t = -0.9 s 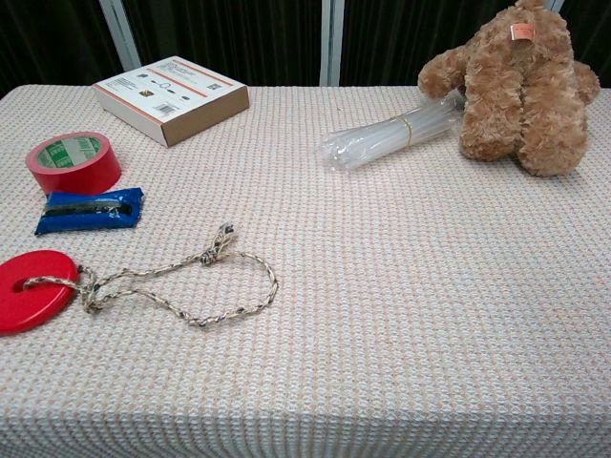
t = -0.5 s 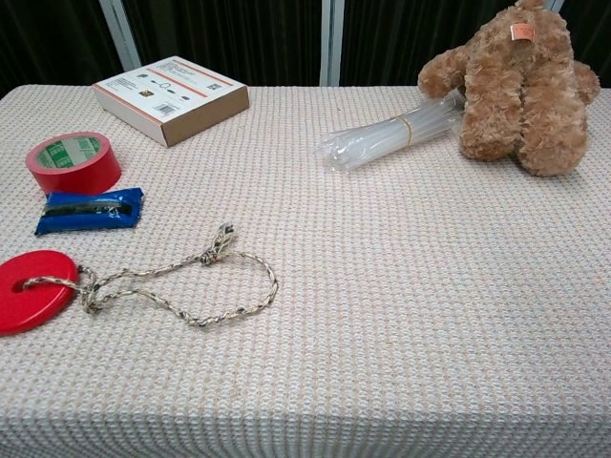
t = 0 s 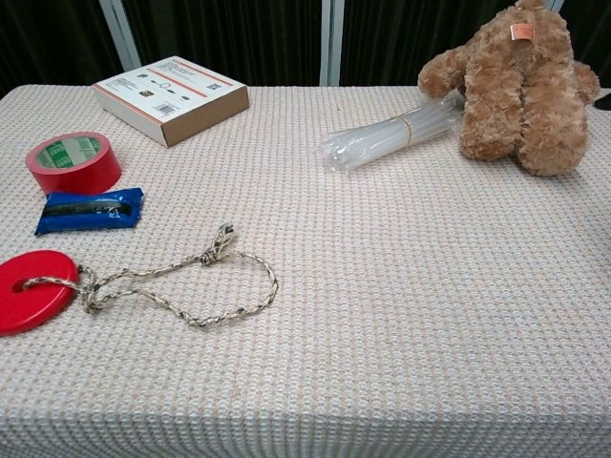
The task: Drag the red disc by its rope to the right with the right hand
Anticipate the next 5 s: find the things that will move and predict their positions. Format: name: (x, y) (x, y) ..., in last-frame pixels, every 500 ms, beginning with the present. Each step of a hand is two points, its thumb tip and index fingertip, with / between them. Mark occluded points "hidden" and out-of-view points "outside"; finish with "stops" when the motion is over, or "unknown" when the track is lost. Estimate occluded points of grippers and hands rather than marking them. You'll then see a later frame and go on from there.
red disc: (28, 292) (28, 292) (28, 292) (28, 292) (28, 292) (28, 292) (28, 292) (40, 288) (142, 262) (340, 229) (501, 219)
braided beige rope: (164, 281) (164, 281) (164, 281) (164, 281) (167, 283) (173, 289) (169, 277) (186, 242) (292, 193) (488, 171) (583, 194)
five-fingered robot hand: (609, 215)/(595, 104) (393, 240)/(314, 132) (282, 269)/(208, 181) (241, 282)/(182, 220) (240, 281)/(211, 254) (243, 277)/(239, 265) (237, 245)/(232, 238) (277, 205)/(273, 197) (399, 144)/(397, 132) outside outside

